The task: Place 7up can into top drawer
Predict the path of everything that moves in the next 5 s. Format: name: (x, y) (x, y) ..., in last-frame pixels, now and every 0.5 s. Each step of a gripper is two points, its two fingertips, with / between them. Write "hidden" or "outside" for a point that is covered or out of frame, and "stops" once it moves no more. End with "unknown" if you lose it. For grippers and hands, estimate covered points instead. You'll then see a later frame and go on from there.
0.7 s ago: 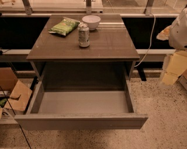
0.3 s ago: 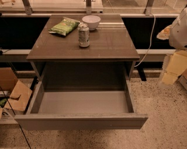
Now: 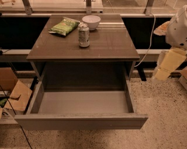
robot gripper: (156, 81)/(155, 32) (135, 67)/(138, 21) (122, 60)/(127, 17) (113, 56)/(117, 16) (105, 55)/(113, 18) (98, 54)/(111, 21) (93, 53)/(107, 23) (88, 51)/(101, 23) (83, 49)/(96, 23) (79, 46)/(92, 22) (75, 42)/(87, 23)

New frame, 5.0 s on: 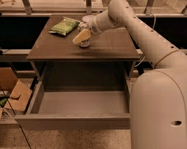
silver 7up can: (84, 35) (85, 35) (90, 40) (96, 47) (101, 60) (104, 73) (105, 83) (106, 88) (107, 91) (107, 92) (107, 96)
robot gripper: (75, 42)/(87, 23) (77, 37)/(85, 26) (82, 41)/(88, 30) (88, 48)/(94, 36) (92, 61)/(99, 47) (95, 74)/(101, 61) (96, 83)/(102, 71) (98, 89)/(104, 78) (99, 91)/(105, 81) (100, 92)/(105, 83) (97, 96)/(111, 80)

